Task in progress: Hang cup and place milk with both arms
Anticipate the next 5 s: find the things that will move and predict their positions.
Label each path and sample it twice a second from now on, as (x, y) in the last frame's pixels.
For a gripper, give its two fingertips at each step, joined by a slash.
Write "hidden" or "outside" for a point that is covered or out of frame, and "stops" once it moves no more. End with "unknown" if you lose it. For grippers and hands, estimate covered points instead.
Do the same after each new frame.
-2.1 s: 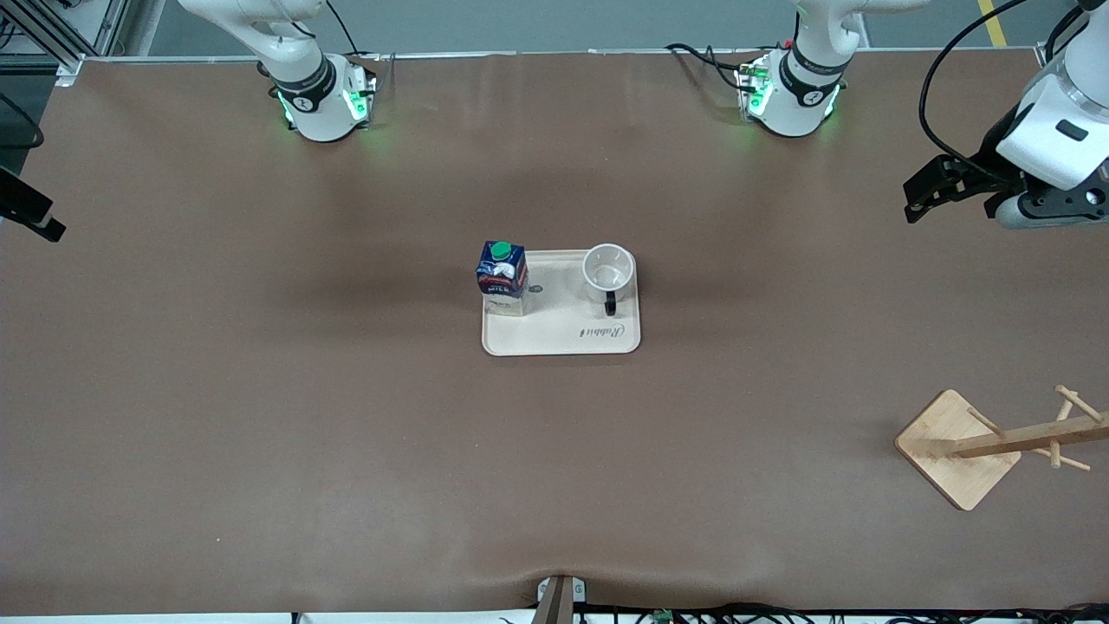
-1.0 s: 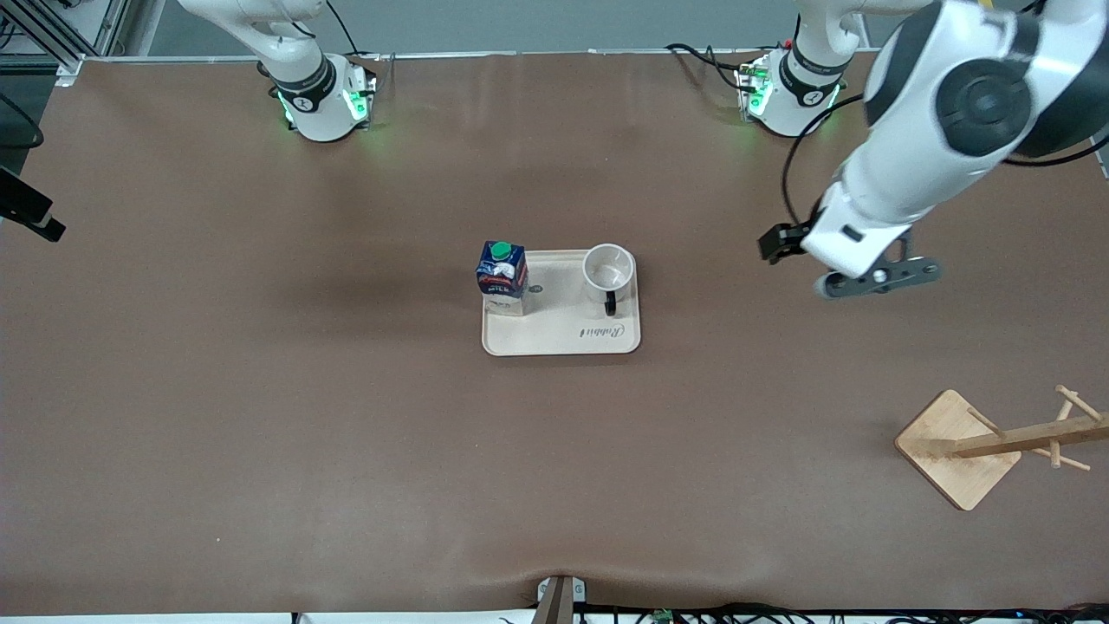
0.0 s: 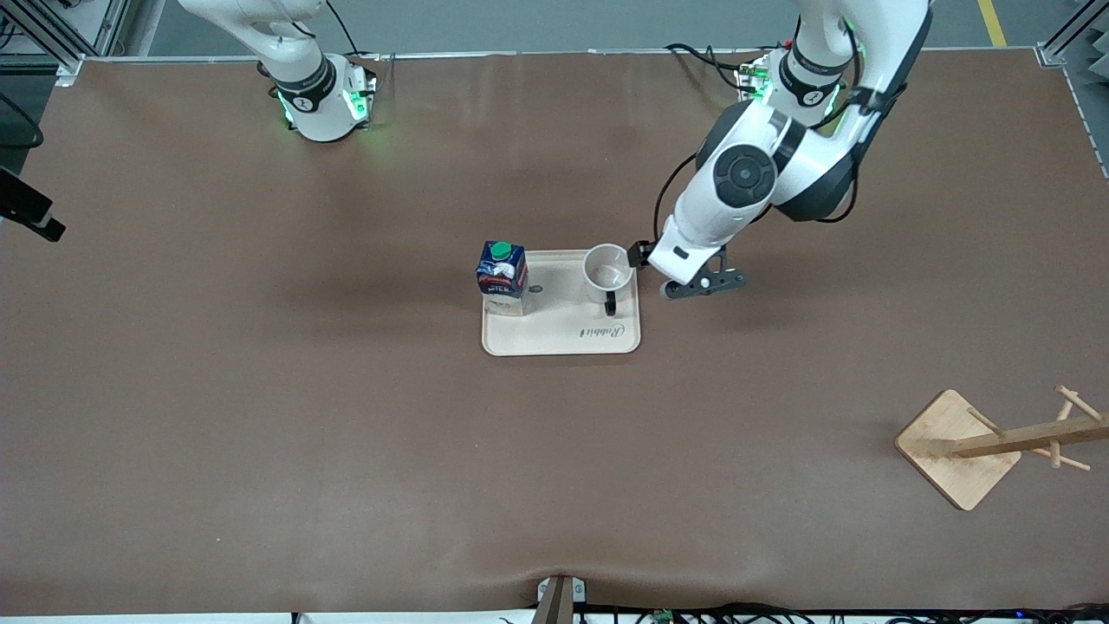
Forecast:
white smiley mug: (608, 276) (608, 276) (607, 276) (610, 278) (633, 289) (669, 299) (769, 301) (883, 303) (966, 308) (1001, 325) (1016, 345)
robot's left gripper: (642, 263)/(689, 255) (608, 277)/(652, 270) (604, 272)/(643, 266) (615, 267)/(625, 265) (633, 284)/(636, 283) (685, 288)/(688, 287) (795, 286)/(798, 285) (921, 294)/(926, 294) (998, 298)/(1002, 298) (1041, 321)/(1046, 321) (1048, 341)/(1052, 341)
robot's right gripper: outside/(56, 235) outside/(57, 235) outside/(57, 235) outside/(61, 237) (24, 233)/(89, 241) (96, 249)/(148, 253) (275, 250)/(325, 265) (401, 255)/(447, 277) (449, 267)/(494, 289) (463, 260)/(509, 280) (466, 262)/(512, 281)

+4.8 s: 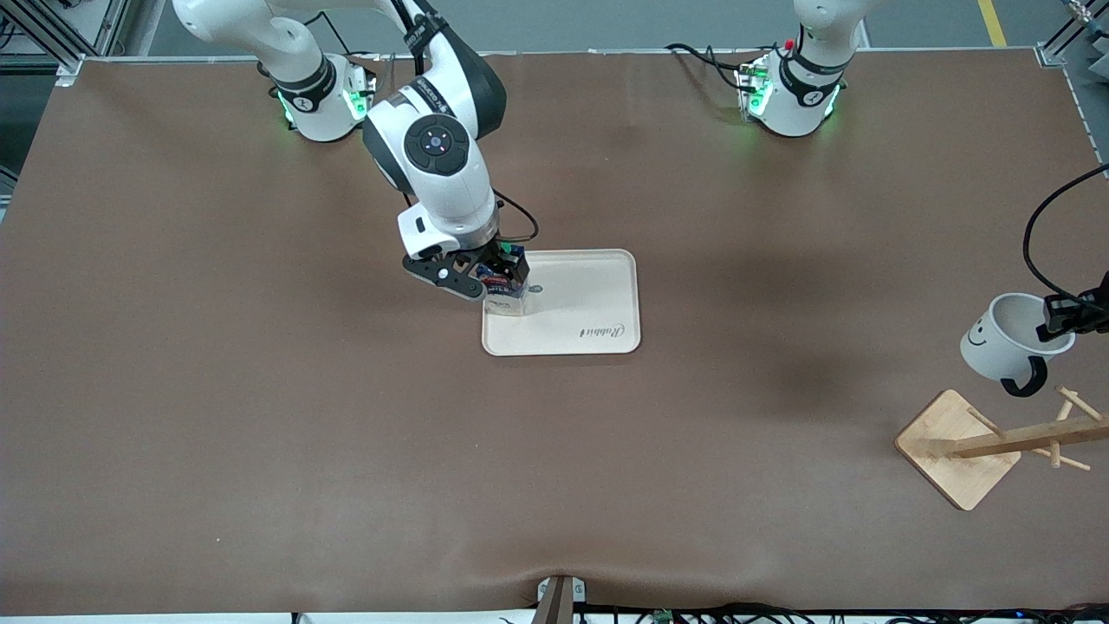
white smiley mug: (1014, 341) (1021, 350) (1045, 361) (1048, 370) (1038, 411) (1035, 424) (1038, 410) (1040, 399) (1038, 411) stops
blue milk carton: (502, 277) (502, 277) (502, 277) (493, 279) (414, 290) (276, 303) (195, 301) (206, 296) (226, 294) (236, 287) (239, 285)
robot's left gripper: (1042, 335)/(1047, 335) (1050, 344)/(1054, 344) (1073, 353)/(1078, 354) (1076, 362)/(1083, 363) (1056, 361)/outside (1032, 342)/(1096, 337) (1019, 295)/(1086, 285) (1017, 276)/(1087, 266) (983, 236)/(1058, 228) (968, 218)/(1042, 209) (966, 216)/(1040, 207)
robot's right gripper: (464, 263)/(511, 282) (471, 260)/(517, 279) (476, 264)/(510, 280) (467, 262)/(493, 276) (377, 275)/(406, 290) (222, 293)/(251, 310) (132, 296)/(159, 309) (147, 289)/(173, 300) (175, 284)/(199, 294) (185, 278)/(208, 288) (185, 274)/(216, 286)

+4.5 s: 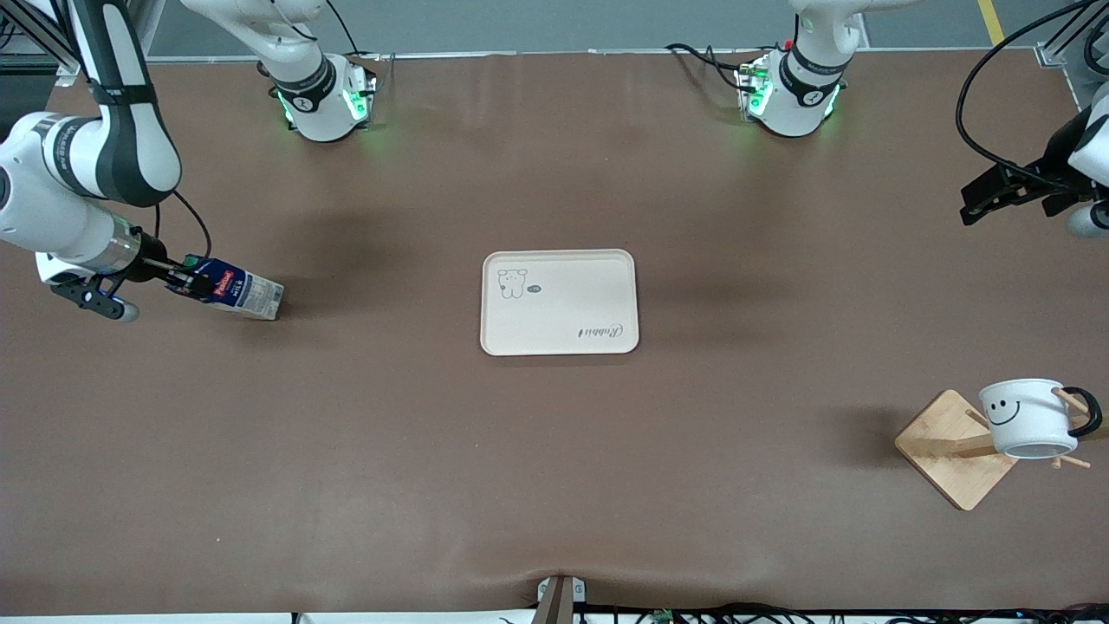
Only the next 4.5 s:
robot's left gripper: (967, 218)/(1042, 210) (966, 216)/(1040, 208) (965, 209)/(1039, 200) (964, 208)/(1038, 200) (977, 201)/(1051, 191) (986, 199)/(1060, 188) (986, 198)/(1060, 187) (974, 197)/(1046, 188) stops
robot's right gripper: (184, 278)/(208, 289) (185, 274)/(216, 286) (184, 274)/(218, 287) (175, 275)/(216, 290) (151, 274)/(199, 289) (123, 285)/(175, 296) (76, 282)/(132, 296) (12, 227)/(76, 241) outside/(67, 221) (9, 212)/(84, 221)

